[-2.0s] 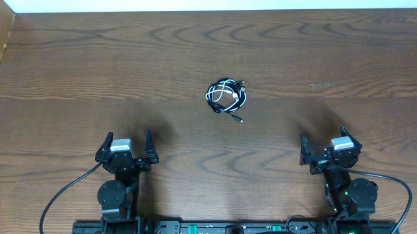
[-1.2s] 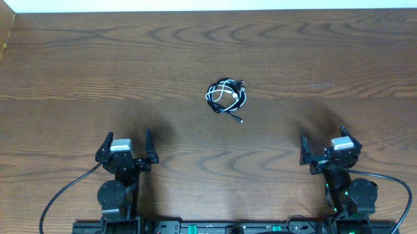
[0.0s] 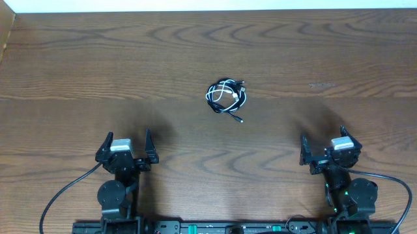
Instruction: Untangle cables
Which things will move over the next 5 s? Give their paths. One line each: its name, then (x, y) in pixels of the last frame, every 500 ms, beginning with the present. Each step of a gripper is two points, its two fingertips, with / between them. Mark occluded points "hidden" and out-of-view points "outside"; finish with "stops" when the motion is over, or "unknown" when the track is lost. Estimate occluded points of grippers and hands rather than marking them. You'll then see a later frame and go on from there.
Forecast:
robot's left gripper: (114, 134)/(148, 132) (114, 134)/(148, 132) (114, 134)/(148, 132) (114, 134)/(148, 132) (114, 134)/(148, 132) (114, 134)/(148, 132) (114, 134)/(148, 132) (112, 134)/(147, 131) (119, 135)/(151, 133) (123, 113)/(155, 112) (149, 77)/(180, 77)

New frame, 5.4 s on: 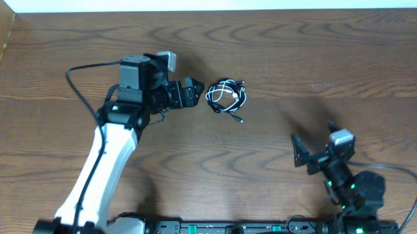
black cable: (226, 97) (226, 97) (226, 97) (226, 97) (226, 97) (228, 98) (232, 100) (239, 101) (250, 91) (255, 93) (248, 94)
white cable: (226, 95) (226, 95) (226, 95) (226, 95) (226, 95) (228, 96) (232, 98) (239, 99) (250, 91) (254, 94) (246, 95)
robot's left gripper: (178, 89)/(204, 87) (182, 87)/(208, 82) (176, 86)/(204, 81) (203, 103)/(217, 97) (205, 109)/(213, 104) (208, 96)/(215, 90) (208, 104)/(214, 100) (216, 106)/(217, 105) (238, 82)/(239, 81) (243, 90)/(244, 89) (231, 85)/(231, 85)
robot's right gripper: (293, 133)/(326, 122) (299, 86)/(332, 75) (294, 60)/(322, 51) (291, 66)/(314, 63) (286, 73)/(307, 71) (285, 74)/(308, 72) (286, 73)/(310, 71) (286, 74)/(310, 72) (283, 67)/(301, 65) (265, 78)/(283, 73) (260, 83)/(272, 75)

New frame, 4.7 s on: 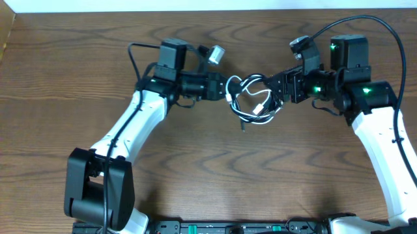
black cable: (255, 99) (244, 91) (236, 90) (232, 92) (233, 90) (242, 85) (242, 84) (236, 87) stops
white cable: (253, 99) (241, 92) (234, 89) (230, 90) (234, 87) (244, 82) (245, 78) (240, 82) (236, 85) stops
robot's left gripper: (239, 89)/(240, 89) (229, 82)/(230, 82) (222, 73)/(223, 72) (216, 77)/(217, 76) (227, 86)/(228, 85) (229, 72)/(230, 71) (238, 67)/(239, 66) (242, 52)/(242, 51) (206, 85)/(209, 83) (216, 90)/(221, 87) (217, 98)/(221, 96)
robot's right gripper: (266, 81)/(282, 75) (255, 85)/(263, 79) (254, 77)/(254, 77) (251, 92)/(251, 92) (252, 86)/(252, 86) (260, 88)/(260, 88) (245, 82)/(245, 82) (250, 81)/(256, 83) (280, 87)/(292, 91) stops

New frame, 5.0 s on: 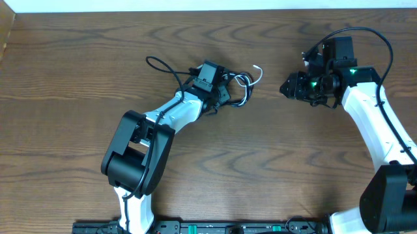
black cable: (234, 89) (235, 95) (235, 102) (231, 108) (232, 107) (231, 107) (234, 91) (236, 88) (235, 96) (238, 94) (243, 84)
white cable: (238, 86) (240, 93) (239, 101) (235, 105) (236, 104) (235, 102) (240, 83) (241, 79) (240, 91) (243, 92) (247, 81)
robot's left gripper: (217, 97)/(222, 95) (219, 103)/(220, 102) (234, 92)/(235, 92) (224, 98)/(225, 97) (240, 110)/(249, 110) (240, 113)/(247, 112) (249, 91)/(250, 91) (243, 83)/(243, 82) (244, 82)/(244, 81) (246, 75)/(246, 73) (252, 65)/(252, 63)
robot's right gripper: (281, 89)/(294, 92) (279, 88)/(292, 90) (263, 87)/(275, 86) (258, 93)/(269, 93) (289, 92)/(300, 96) (296, 93)/(308, 98) (284, 88)/(291, 91) (269, 78)/(276, 79) (253, 86)/(264, 84) (252, 89)/(264, 86) (255, 81)/(268, 80)

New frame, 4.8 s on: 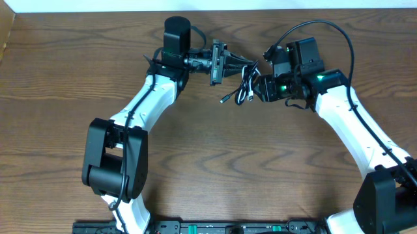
black cable: (243, 84) (242, 83) (244, 81) (239, 70) (241, 74) (241, 71) (243, 66) (245, 63) (247, 63) (248, 65) (251, 75)
white cable: (248, 82) (246, 81) (248, 79) (242, 67) (245, 70) (245, 68) (246, 62) (249, 58) (251, 58) (251, 60) (251, 66)
robot's left gripper: (252, 66)/(252, 64) (252, 64)/(252, 63) (254, 62)/(254, 61) (247, 55)/(248, 54) (249, 56)/(250, 55) (250, 53)/(250, 51) (250, 50)/(250, 49) (250, 53)/(250, 51) (256, 55)/(256, 54) (256, 56)/(256, 54) (254, 76)/(254, 76)
robot's right gripper: (253, 88)/(265, 85) (256, 72)/(270, 71) (255, 76)/(269, 75) (257, 76)/(272, 75) (251, 74)/(264, 71) (241, 77)/(248, 76) (244, 72)/(244, 72) (256, 63)/(256, 62) (246, 56)/(246, 56) (247, 58)/(264, 59) (281, 64)/(295, 66)

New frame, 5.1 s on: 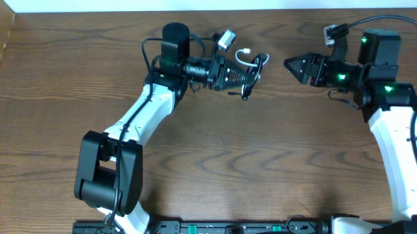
black cable: (251, 77) (259, 87) (262, 89) (257, 88) (245, 87) (247, 93) (245, 93) (240, 89) (235, 86) stops
white cable: (251, 68) (258, 79) (261, 81) (259, 82) (248, 83) (250, 89) (248, 88) (242, 84) stops
robot's left gripper: (253, 81)/(253, 81) (261, 90)/(261, 90) (269, 92)/(270, 92) (263, 94)/(264, 94) (253, 87)/(254, 87) (257, 91)/(258, 91) (260, 96)/(261, 96) (256, 93)/(256, 92) (242, 82)/(243, 81) (246, 81)/(246, 80) (247, 79)/(247, 78)
robot's right gripper: (285, 62)/(298, 64) (266, 71)/(274, 71) (268, 77)/(274, 78) (268, 80)/(268, 80) (275, 91)/(276, 91) (265, 78)/(274, 79) (257, 76)/(257, 76) (265, 91)/(265, 91) (259, 107)/(259, 107) (249, 78)/(261, 82) (249, 81)/(258, 86)

